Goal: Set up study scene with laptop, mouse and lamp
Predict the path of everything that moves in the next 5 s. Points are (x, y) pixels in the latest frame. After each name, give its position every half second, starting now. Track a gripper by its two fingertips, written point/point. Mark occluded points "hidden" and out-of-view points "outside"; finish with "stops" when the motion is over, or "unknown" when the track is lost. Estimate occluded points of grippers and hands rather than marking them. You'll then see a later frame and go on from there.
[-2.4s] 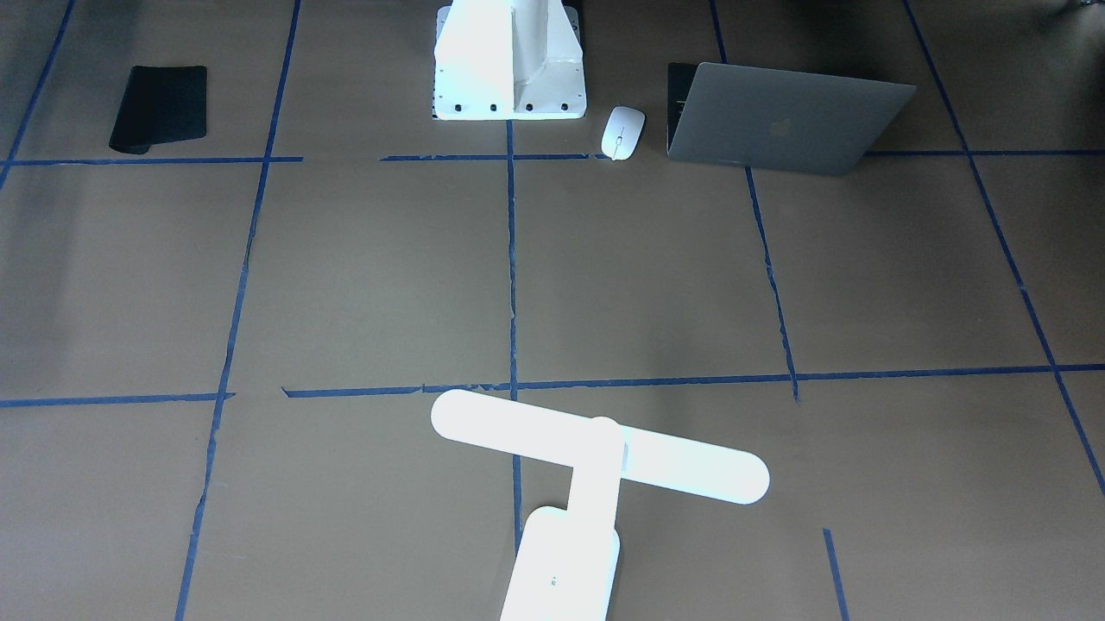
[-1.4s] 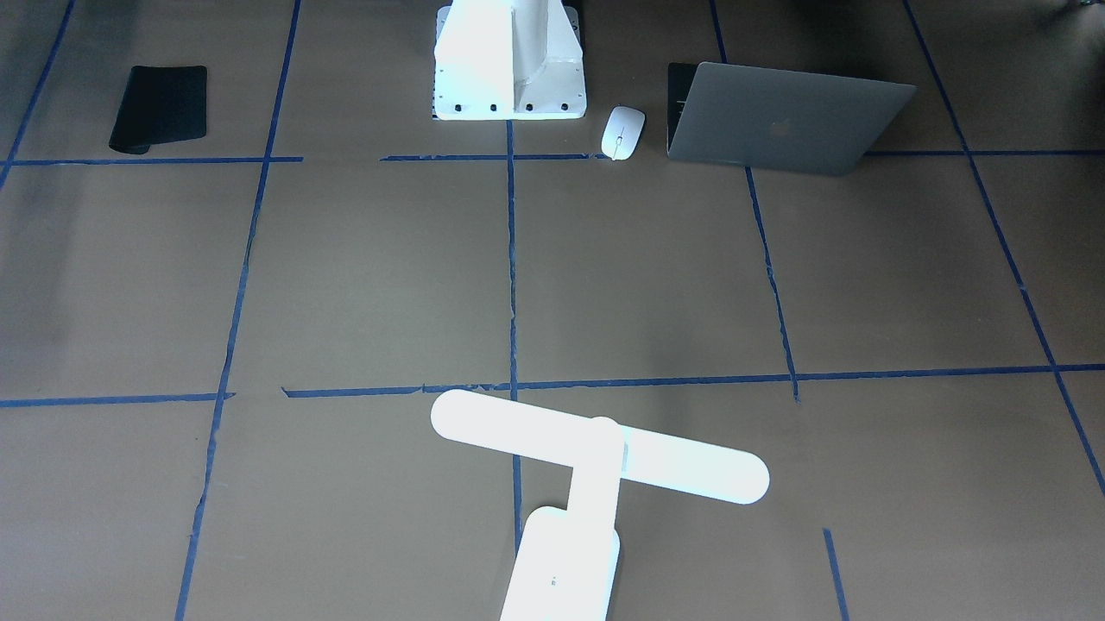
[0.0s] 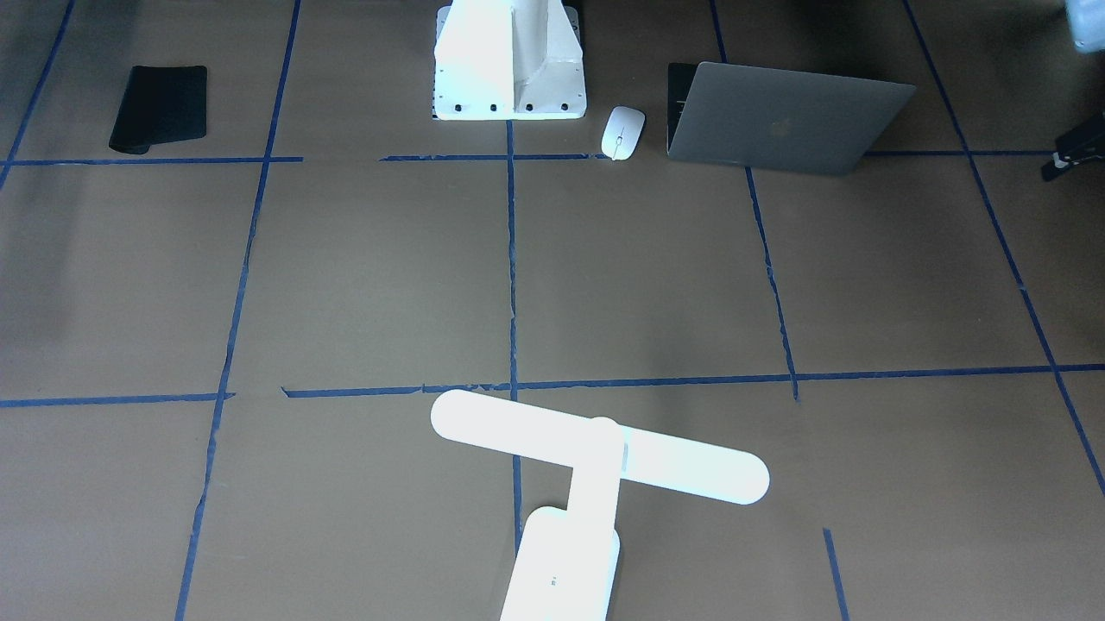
grey laptop: (780, 119) (780, 119) (780, 119) (780, 119) (780, 119) (780, 119) (782, 117) (790, 110) (799, 148) (797, 196) (741, 256)
robot's left gripper: (1076, 173)/(1014, 162) (972, 114)/(916, 118) (892, 69)/(846, 91) (823, 70)/(790, 104) (805, 52)/(780, 89) (806, 53)/(784, 93) (803, 71)/(788, 104) (794, 89)/(791, 96) (816, 107)/(815, 110) (803, 173)/(801, 176) (736, 241)/(735, 244)

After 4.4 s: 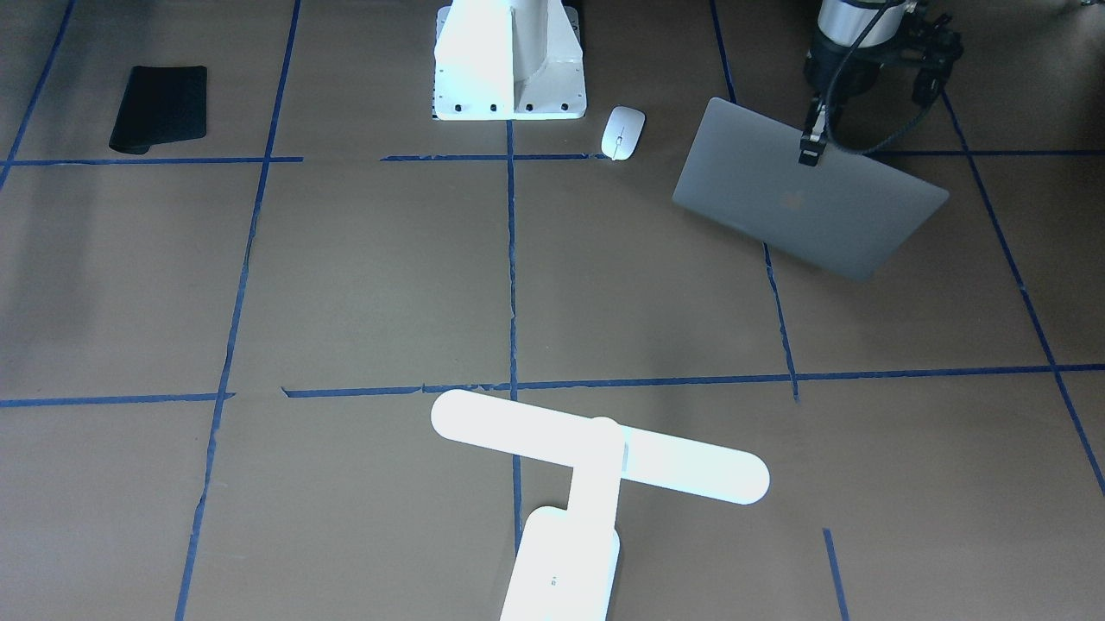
grey laptop: (806, 186) (750, 246) (672, 286) (582, 315) (535, 331) (517, 340) stops
robot's left gripper: (810, 159)/(809, 162) (751, 232)/(749, 235) (648, 293)/(647, 296) (559, 317)/(558, 321) (513, 332)/(513, 336) (502, 353)/(502, 357) (500, 350)/(500, 368) (503, 307)/(495, 369) (547, 240)/(525, 298) (593, 180)/(555, 221) (642, 133)/(591, 156)

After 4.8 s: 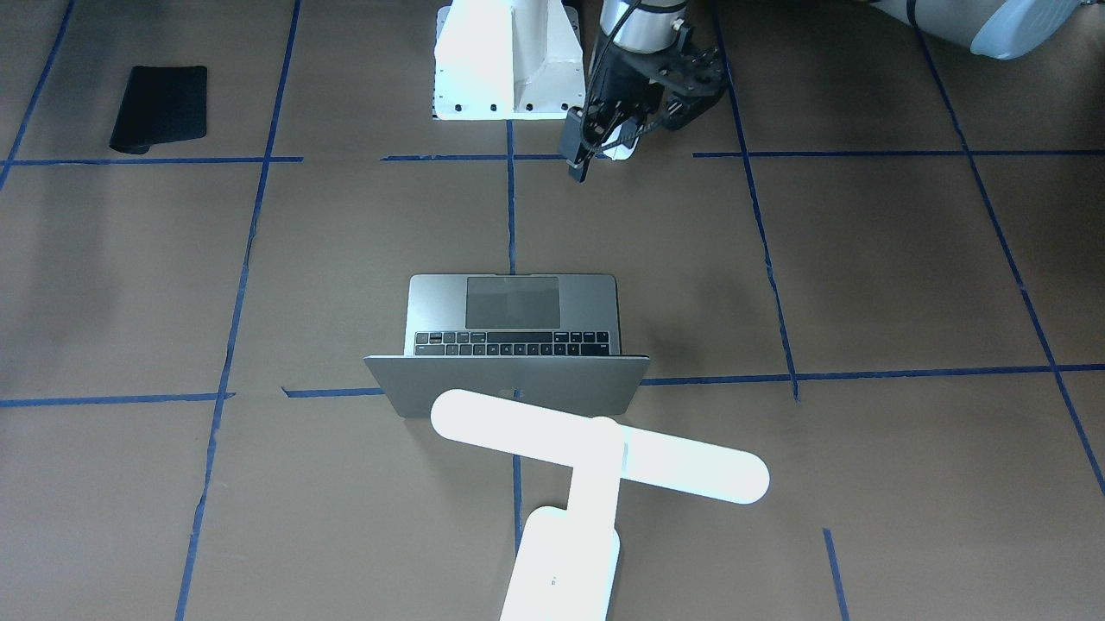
black mouse pad: (161, 107) (161, 107) (161, 107) (161, 107) (161, 107) (161, 107) (161, 107) (163, 106) (167, 105) (173, 106) (200, 124)
robot's left gripper: (623, 149)/(578, 179) (651, 124)/(598, 142) (668, 105)/(612, 116) (670, 86)/(612, 85) (662, 84)/(605, 80) (660, 84)/(603, 79) (660, 84)/(603, 79) (660, 81)/(602, 76) (661, 78)/(602, 72) stops
robot's right gripper: outside outside (87, 161)/(31, 163) (132, 156)/(75, 158) (124, 133)/(69, 134) (138, 126)/(87, 122) (138, 129)/(91, 124) (140, 130)/(96, 125) (139, 131)/(107, 128) (123, 130)/(121, 130) (141, 129)/(141, 129)

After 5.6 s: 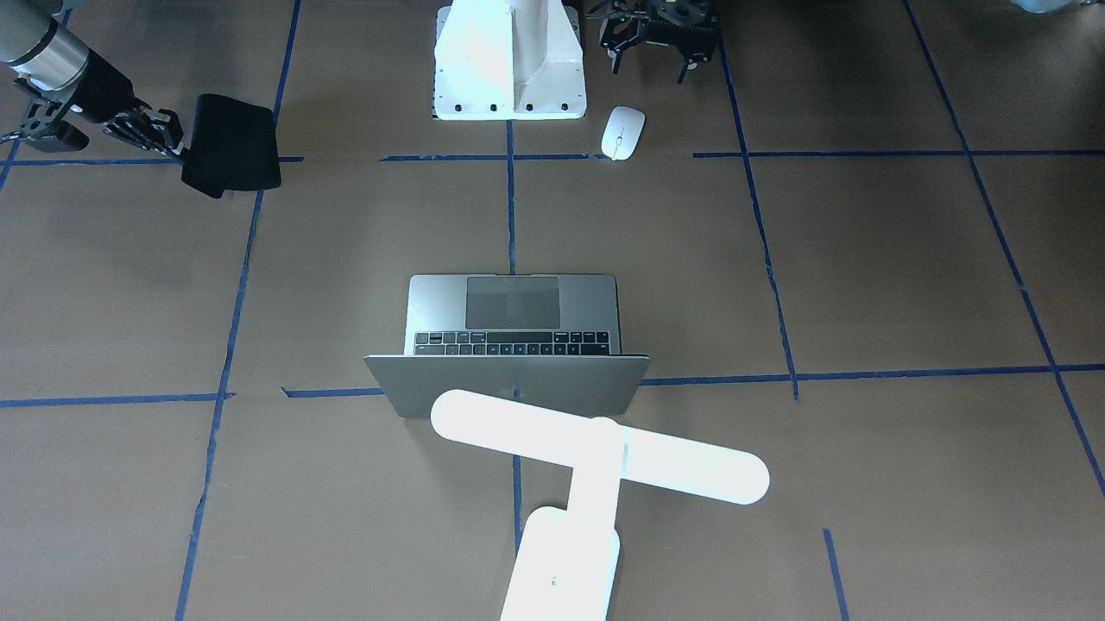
black mouse pad: (231, 145) (273, 214) (309, 276) (332, 324) (348, 359) stops
white computer mouse: (622, 133) (622, 133) (622, 133) (622, 133) (622, 133) (622, 133) (622, 133) (622, 133) (621, 134) (616, 136) (596, 143)
robot's left gripper: (675, 81)/(617, 73) (679, 96)/(624, 81) (679, 104)/(626, 86) (679, 105)/(626, 87) (675, 112)/(624, 94) (656, 135)/(608, 115) (654, 139)/(608, 119) (647, 136)/(602, 116) (645, 137)/(601, 117) (638, 139)/(608, 126) (621, 150)/(590, 136)
robot's right gripper: (187, 163)/(186, 163) (220, 219)/(220, 219) (264, 308)/(264, 307) (291, 372)/(290, 372) (303, 384)/(289, 379) (274, 375)/(234, 361) (260, 361)/(218, 346) (264, 359)/(222, 345) (264, 358)/(222, 344) (264, 355)/(222, 342) (245, 345)/(205, 331)

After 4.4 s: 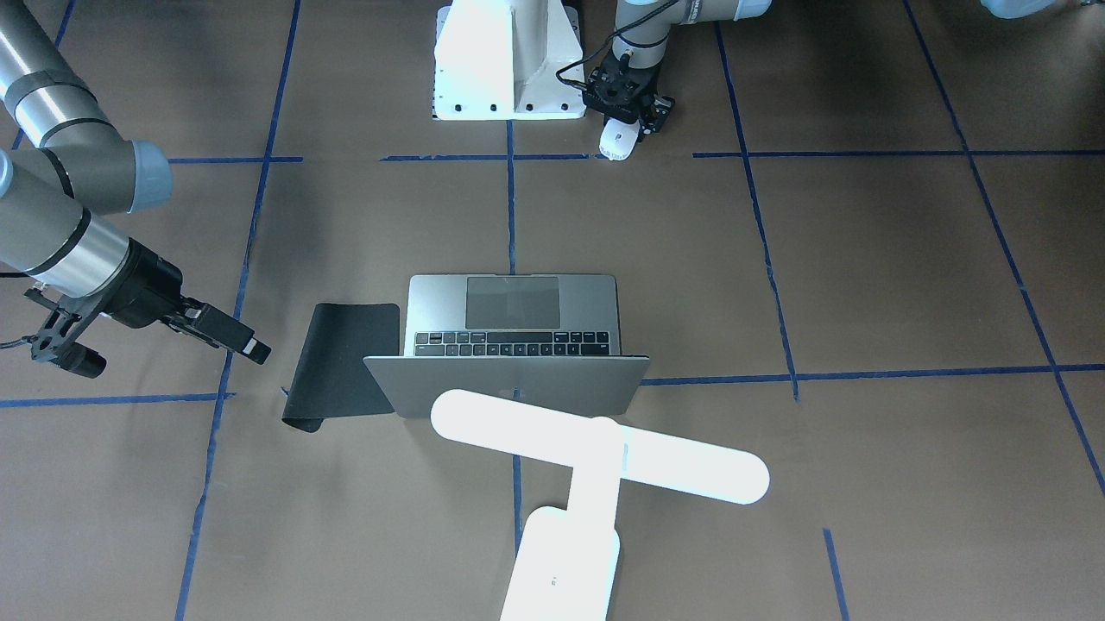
white computer mouse: (620, 135) (599, 142) (579, 149) (519, 188) (434, 246) (366, 295) (350, 315) (336, 333) (336, 340) (343, 351) (347, 357)
robot's left gripper: (638, 139)/(608, 125) (627, 147)/(597, 134) (587, 162)/(553, 147) (519, 202)/(482, 187) (434, 260)/(394, 248) (385, 302)/(345, 291) (365, 321)/(325, 313) (360, 337)/(319, 329) (363, 349)/(322, 342) (372, 351)/(316, 343) (362, 349)/(297, 338)
robot's right gripper: (264, 356)/(222, 342) (255, 346)/(213, 333) (158, 345)/(123, 329) (75, 341)/(42, 328) (70, 339)/(36, 326) (70, 340)/(36, 327) (73, 341)/(39, 328) (83, 339)/(48, 326) stops

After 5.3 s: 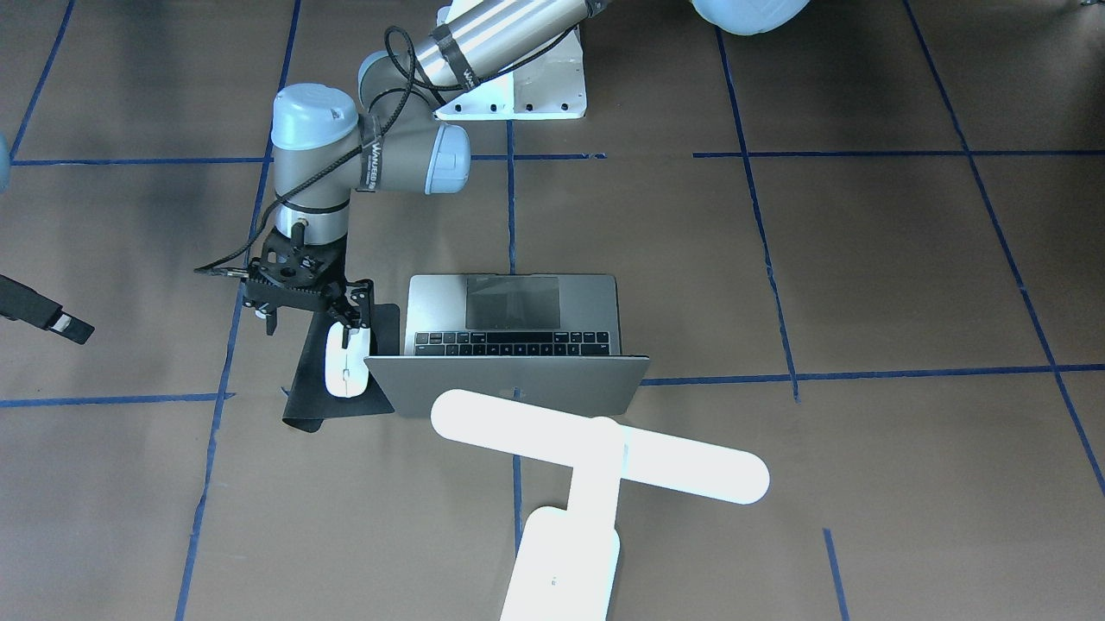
robot's left gripper: (344, 345)/(277, 333) (314, 321)/(240, 306) (359, 284)/(281, 267) (506, 263)/(429, 244) (685, 284)/(607, 263) (904, 312)/(824, 284) (1091, 297)/(1011, 277) outside outside outside outside
robot's right gripper: (86, 336)/(51, 324) (78, 336)/(43, 324) (29, 333)/outside outside outside outside outside outside outside outside outside

